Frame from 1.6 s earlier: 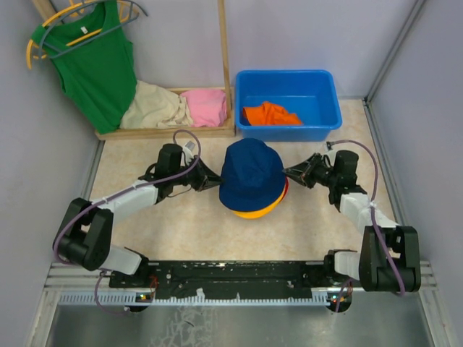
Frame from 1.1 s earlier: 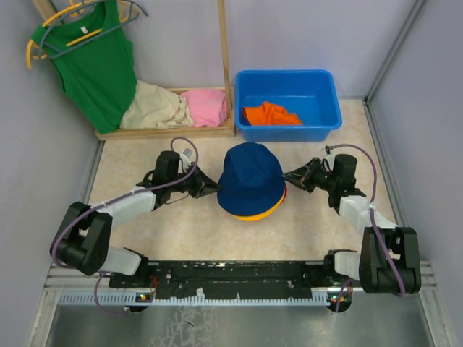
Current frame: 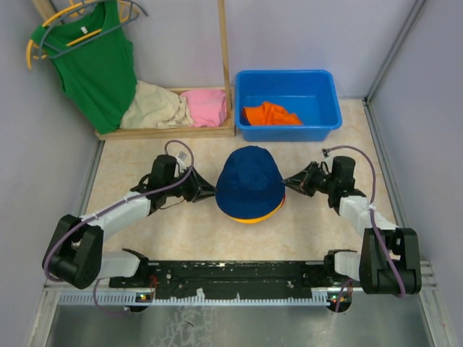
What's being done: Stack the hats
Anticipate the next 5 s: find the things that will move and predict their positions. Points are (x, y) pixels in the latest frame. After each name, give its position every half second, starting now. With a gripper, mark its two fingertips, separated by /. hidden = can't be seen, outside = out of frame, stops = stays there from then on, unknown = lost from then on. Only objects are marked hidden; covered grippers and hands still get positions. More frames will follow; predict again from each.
orange bucket hat: (271, 116) (271, 116) (271, 116) (271, 116) (271, 116) (271, 115) (272, 115) (285, 102) (296, 91) (282, 78) (267, 77)
robot's left gripper: (214, 193)/(217, 190) (203, 191)/(210, 184) (191, 170)/(201, 163) (191, 166)/(201, 159) (188, 156)/(198, 149) (183, 154)/(192, 147) (184, 155)/(192, 148) (186, 153)/(194, 146) (188, 153)/(196, 147) (190, 151)/(197, 144) (189, 145)/(195, 138)
robot's right gripper: (283, 182)/(283, 182) (284, 179)/(290, 184) (290, 137)/(298, 142) (264, 96)/(284, 100) (262, 110)/(283, 115) (266, 117)/(286, 121) (276, 118)/(276, 118) (290, 89)/(290, 89) (297, 107)/(297, 107) (294, 52)/(295, 52) (275, 64)/(275, 64)

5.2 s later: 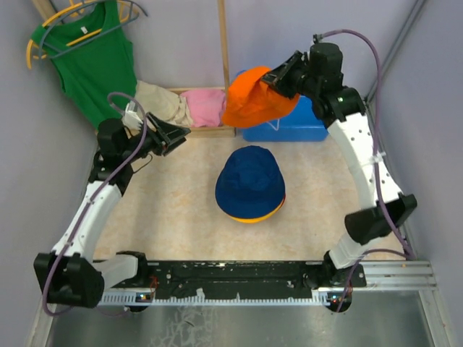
orange bucket hat: (260, 98) (260, 103) (260, 107) (259, 110) (257, 110) (254, 109) (252, 115) (254, 127) (256, 138) (255, 150) (253, 159)
robot's left gripper: (186, 138)/(190, 130) (216, 161)/(222, 155) (226, 169)/(233, 164) (217, 161)/(226, 155) (222, 146)/(229, 143) (228, 144)/(235, 141) (233, 140)/(236, 139) (227, 142)/(227, 142) (242, 155)/(242, 155) (233, 170)/(233, 170) (239, 170)/(239, 170)
robot's right gripper: (260, 78)/(260, 78) (269, 83)/(269, 83) (270, 89)/(271, 89) (270, 85)/(270, 85) (270, 86)/(270, 86) (266, 84)/(266, 84) (263, 90)/(263, 90) (276, 100)/(276, 100) (275, 128)/(275, 128) (278, 137)/(278, 137) (277, 128)/(277, 128)

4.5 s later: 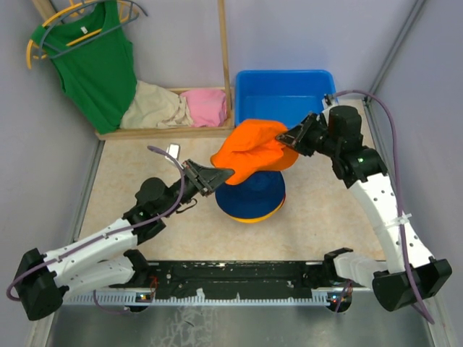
orange bucket hat: (255, 150) (253, 160) (251, 169) (249, 178) (250, 179) (251, 179) (252, 179) (247, 181) stops
robot's left gripper: (233, 170)/(233, 170) (239, 170)/(239, 170) (236, 188)/(236, 188) (229, 201)/(229, 201) (226, 196)/(226, 196) (228, 197)/(228, 197) (227, 196)/(227, 196) (219, 197)/(220, 196) (214, 189)/(216, 186) (212, 187)/(214, 183) (213, 176)/(215, 172)
robot's right gripper: (278, 137)/(278, 137) (277, 128)/(277, 128) (276, 145)/(276, 145) (273, 159)/(277, 161) (275, 152)/(294, 158) (262, 148)/(279, 153) (254, 154)/(271, 155) (254, 160)/(275, 158) (274, 150)/(292, 152) (271, 157)/(280, 162) (272, 157)/(274, 158)

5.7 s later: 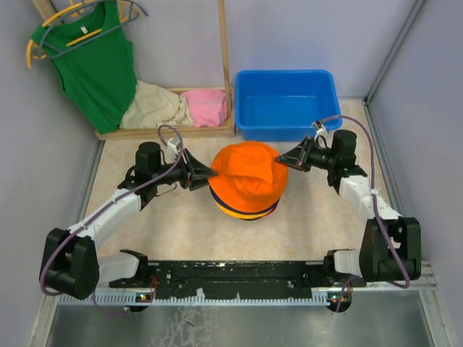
navy blue bucket hat: (246, 181) (246, 181) (245, 182) (245, 182) (245, 182) (245, 183) (245, 184) (246, 187) (245, 190) (243, 192) (242, 192)
orange bucket hat: (248, 176) (249, 176) (247, 179) (250, 179) (251, 180) (251, 181) (250, 182) (249, 186) (248, 188) stops
yellow bucket hat: (246, 185) (246, 185) (245, 186) (245, 186) (244, 186) (244, 186) (245, 188) (246, 191) (245, 194) (242, 195) (240, 195)
red bucket hat: (247, 187) (247, 187) (247, 187) (247, 187) (246, 187) (246, 188) (246, 189) (247, 192) (247, 194) (245, 195) (243, 196)
robot's left gripper: (214, 179)/(216, 173) (214, 178)/(214, 178) (214, 185)/(214, 185) (209, 189)/(211, 184) (208, 191)/(210, 184) (210, 188)/(211, 181) (215, 186)/(215, 186) (216, 193)/(216, 193) (216, 193)/(216, 193) (206, 190)/(207, 188) (197, 189)/(197, 183)
robot's right gripper: (277, 159)/(277, 159) (277, 158)/(277, 158) (276, 163)/(276, 163) (278, 170)/(278, 170) (279, 173)/(279, 173) (278, 175)/(278, 175) (278, 176)/(278, 176) (276, 176)/(276, 176) (275, 181)/(275, 181) (275, 185)/(275, 185) (275, 185)/(275, 185)

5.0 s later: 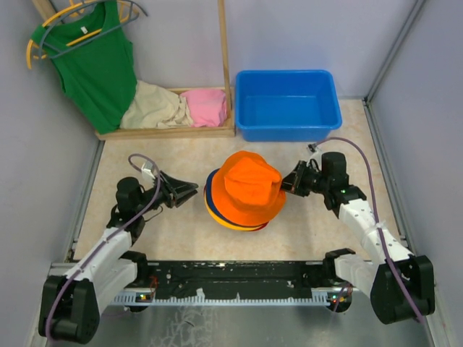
robot's left gripper: (196, 190)/(197, 185) (206, 180)/(206, 173) (212, 190)/(214, 183) (217, 186)/(217, 181) (216, 192)/(216, 192) (217, 194)/(217, 194) (218, 192)/(218, 191) (218, 192)/(218, 192) (218, 197)/(219, 197) (194, 185)/(196, 180) (199, 214)/(201, 206)
robot's right gripper: (275, 185)/(275, 185) (274, 185)/(274, 185) (274, 184)/(274, 184) (273, 184)/(274, 184) (272, 182)/(273, 182) (278, 176)/(283, 179) (275, 189)/(277, 191) (276, 192)/(276, 192) (277, 201)/(277, 201) stops

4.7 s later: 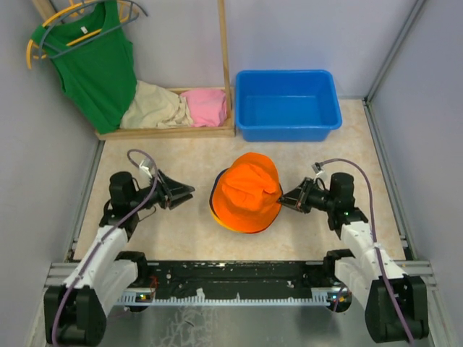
robot's left gripper: (192, 195)/(194, 188) (206, 219)/(208, 211) (214, 213)/(218, 204) (217, 202)/(221, 194) (213, 183)/(217, 177) (216, 179)/(219, 172) (216, 180)/(220, 173) (217, 180)/(220, 173) (215, 183)/(218, 175) (214, 196)/(216, 187) (218, 191)/(219, 188)
robot's right gripper: (276, 199)/(276, 199) (275, 199)/(275, 199) (275, 198)/(275, 198) (274, 202)/(274, 202) (272, 202)/(279, 207) (283, 181)/(292, 186) (280, 168)/(285, 173) (280, 177)/(280, 177) (280, 185)/(280, 185) stops

